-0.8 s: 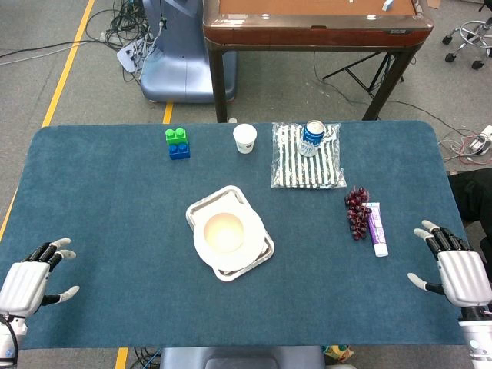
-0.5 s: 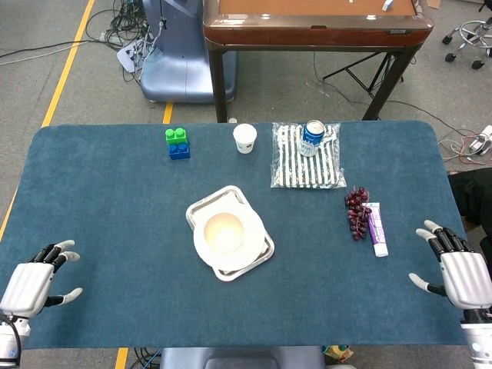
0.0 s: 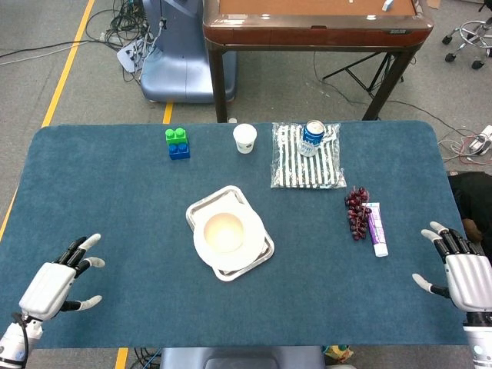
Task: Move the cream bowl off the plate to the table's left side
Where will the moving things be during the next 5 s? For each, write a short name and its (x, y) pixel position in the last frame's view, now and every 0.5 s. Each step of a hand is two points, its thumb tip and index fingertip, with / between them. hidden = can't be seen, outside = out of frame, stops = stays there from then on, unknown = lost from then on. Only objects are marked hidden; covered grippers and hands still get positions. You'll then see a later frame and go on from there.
cream bowl: (224, 232) (224, 232) (224, 232) (224, 232) (224, 232) (224, 232) (224, 232) (224, 232) (223, 232) (214, 225) (194, 212)
left robot hand: (101, 298)/(104, 264) (136, 293)/(144, 264) (171, 288)/(183, 262) (192, 275)/(204, 251) (206, 267)/(218, 246) (218, 264)/(229, 245) (224, 261)/(232, 244) (220, 256)/(224, 244) (220, 254)/(219, 247) (215, 247)/(212, 241) (198, 235)/(194, 230)
right robot hand: (413, 275)/(422, 231) (413, 270)/(421, 228) (418, 267)/(429, 225) (427, 265)/(440, 223) (433, 264)/(448, 222) (438, 263)/(454, 221) (440, 263)/(457, 221) (440, 264)/(456, 222) (440, 264)/(456, 222) (439, 264)/(455, 222) (436, 264)/(451, 223)

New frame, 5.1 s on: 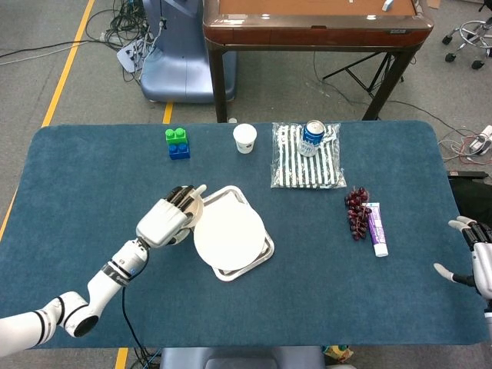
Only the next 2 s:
cream bowl: (183, 207) (157, 208) (145, 209) stops
left robot hand: (188, 231)/(184, 226) (161, 231)/(160, 225) (145, 231)/(148, 223) (129, 233)/(137, 215) (114, 236)/(124, 208)

